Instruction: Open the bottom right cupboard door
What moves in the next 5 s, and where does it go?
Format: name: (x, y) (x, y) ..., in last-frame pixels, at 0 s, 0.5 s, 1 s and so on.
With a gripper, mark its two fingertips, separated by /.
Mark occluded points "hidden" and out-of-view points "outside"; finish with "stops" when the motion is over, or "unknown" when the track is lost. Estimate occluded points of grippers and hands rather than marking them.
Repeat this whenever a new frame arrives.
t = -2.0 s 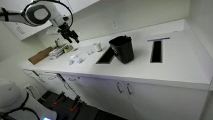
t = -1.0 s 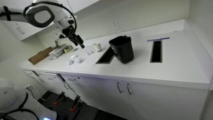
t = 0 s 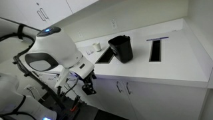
gripper: (95, 93)/(95, 79) (96, 95)/(97, 81) (102, 107)/(107, 90) (113, 111)/(121, 97) (113, 108)/(121, 95) (113, 105)/(125, 97) (115, 97)/(128, 92) (116, 96)/(129, 92) (118, 92)/(130, 89) (119, 90)/(131, 89) (121, 88)/(133, 88)

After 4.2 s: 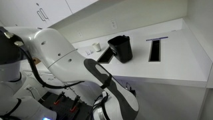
white cupboard door with metal handle: (165, 106) (165, 106) (165, 106) (165, 106) (165, 106) (165, 109) (168, 112) (174, 115) (181, 117) (184, 117) (183, 117)
gripper: (118, 91)/(130, 89) (120, 89)/(132, 88) (123, 88)/(132, 87) (126, 87)/(129, 87) (127, 88)/(128, 88) (126, 97)/(127, 97) (126, 110)/(128, 109) outside outside outside outside

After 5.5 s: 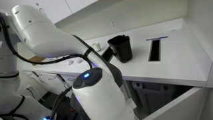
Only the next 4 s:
white cupboard door with metal handle: (183, 117) (183, 117) (183, 117) (184, 117) (186, 117) (188, 118) (193, 118) (202, 118) (206, 118)
gripper: outside outside (115, 106)/(121, 100) (116, 101)/(116, 101) (126, 111)/(127, 110) outside outside outside (139, 115)/(139, 115)

